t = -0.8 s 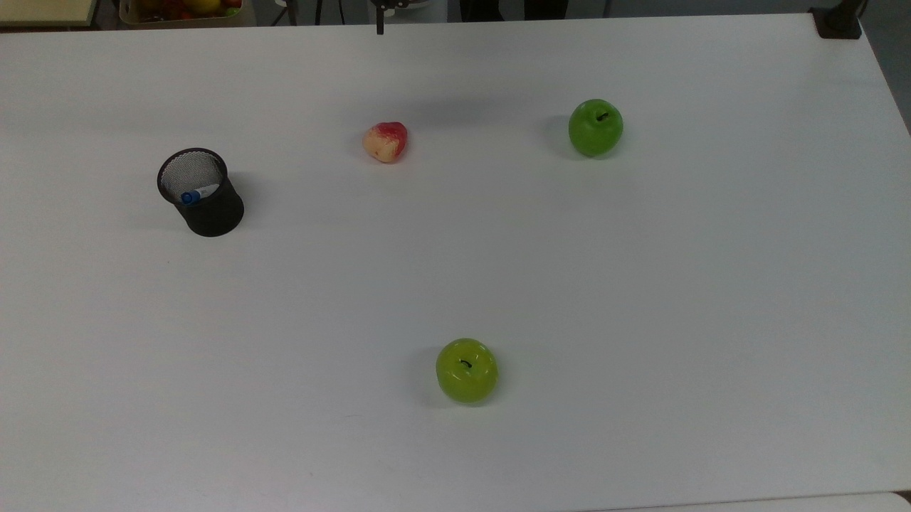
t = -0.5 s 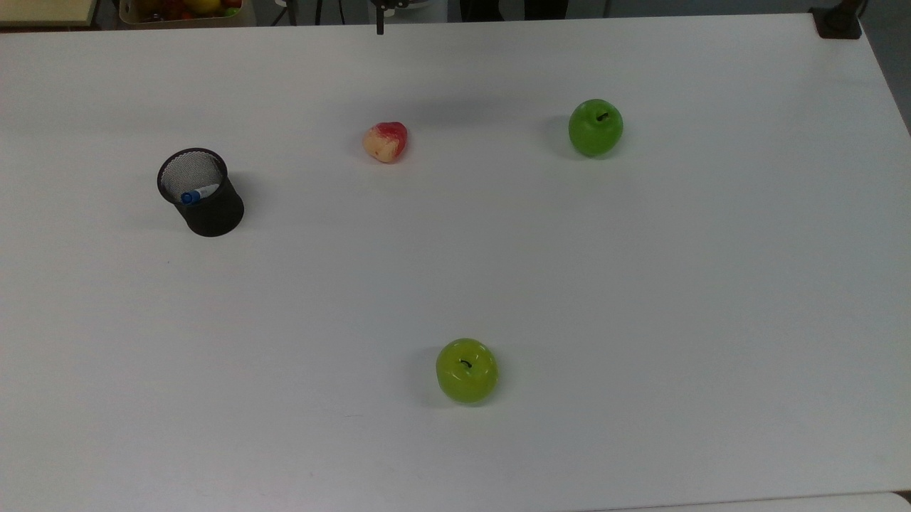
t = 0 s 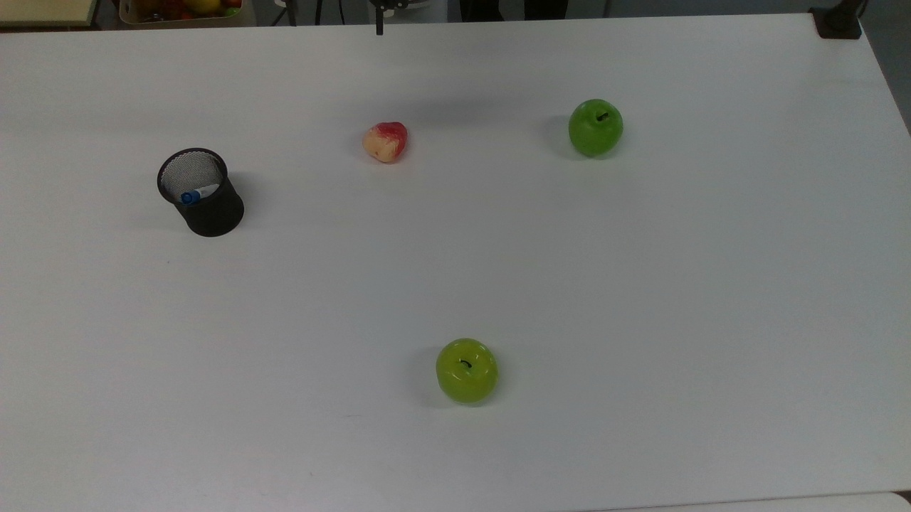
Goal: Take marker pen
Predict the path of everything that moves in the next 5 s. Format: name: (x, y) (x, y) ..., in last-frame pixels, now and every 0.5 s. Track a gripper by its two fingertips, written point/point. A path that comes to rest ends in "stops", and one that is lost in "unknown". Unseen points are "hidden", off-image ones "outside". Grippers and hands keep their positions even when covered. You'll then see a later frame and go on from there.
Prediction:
blue and white marker pen: (204, 193) (204, 193) (204, 193) (204, 193) (202, 194) (200, 195) (197, 195) (193, 192) (181, 169) (161, 131) (217, 143)
gripper: (297, 21)/(375, 29) (235, 35)/(312, 44) (146, 86)/(221, 94) (142, 152)/(213, 158) (148, 196)/(204, 201) (168, 203)/(196, 205) (176, 204)/(190, 205) (173, 204)/(186, 205) (162, 180)/(176, 182) (132, 129)/(148, 131) (172, 140)/(187, 141)

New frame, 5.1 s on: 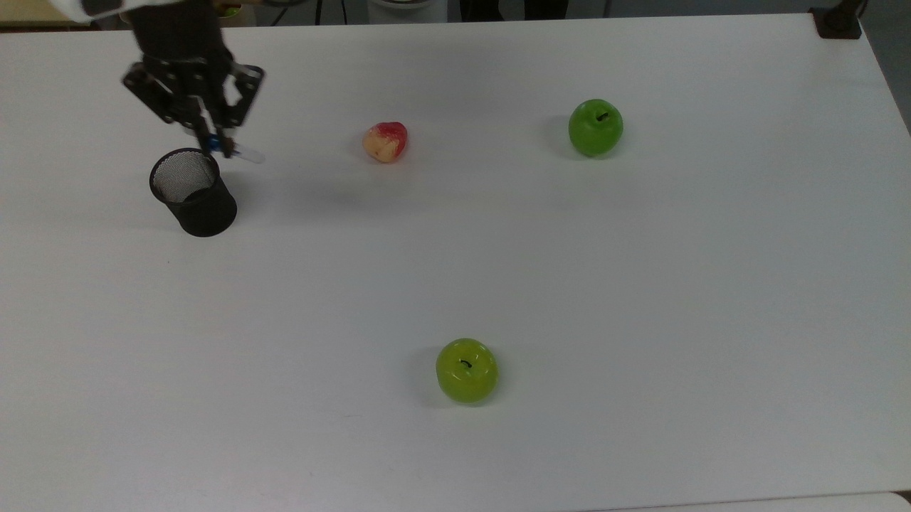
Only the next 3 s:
blue and white marker pen: (236, 149) (342, 170) (434, 177) (466, 187) (476, 198) (477, 198) (465, 198)
gripper: (205, 151)/(221, 151) (321, 177)/(336, 177) (428, 193)/(441, 193) (458, 210)/(471, 209) (439, 210)/(488, 208) (426, 203)/(489, 199) (379, 115)/(453, 115)

